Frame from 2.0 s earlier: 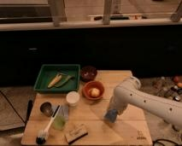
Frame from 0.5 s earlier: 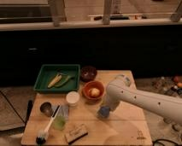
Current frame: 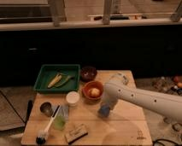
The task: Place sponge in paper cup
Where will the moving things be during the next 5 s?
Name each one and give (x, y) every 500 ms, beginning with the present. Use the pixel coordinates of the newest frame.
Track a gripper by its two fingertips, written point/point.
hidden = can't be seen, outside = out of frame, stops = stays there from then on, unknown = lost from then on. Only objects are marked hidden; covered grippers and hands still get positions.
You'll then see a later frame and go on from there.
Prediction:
blue sponge: (105, 110) (104, 109) (103, 108) (99, 106) (94, 106) (91, 105) (85, 99) (83, 96) (80, 95) (76, 94) (74, 94)
robot's right gripper: (107, 108)/(104, 107) (108, 108)/(101, 105) (108, 107)/(99, 104) (102, 105)/(99, 104) (94, 105)/(93, 105) (90, 104)/(89, 104) (84, 98)/(83, 98) (82, 96)/(80, 96) (79, 95)/(77, 95) (75, 94)/(74, 94) (73, 94)/(72, 94)

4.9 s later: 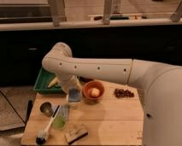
blue sponge: (74, 94) (73, 93) (71, 93) (71, 93) (72, 94) (70, 95) stops
robot's right gripper: (73, 94)/(72, 94) (72, 93)/(71, 93) (70, 93)/(69, 94) (71, 94)/(69, 94) (79, 93)/(64, 96) (81, 93)/(61, 97) (81, 92)/(61, 96) (82, 91)/(61, 94) (81, 89)/(60, 92) stops

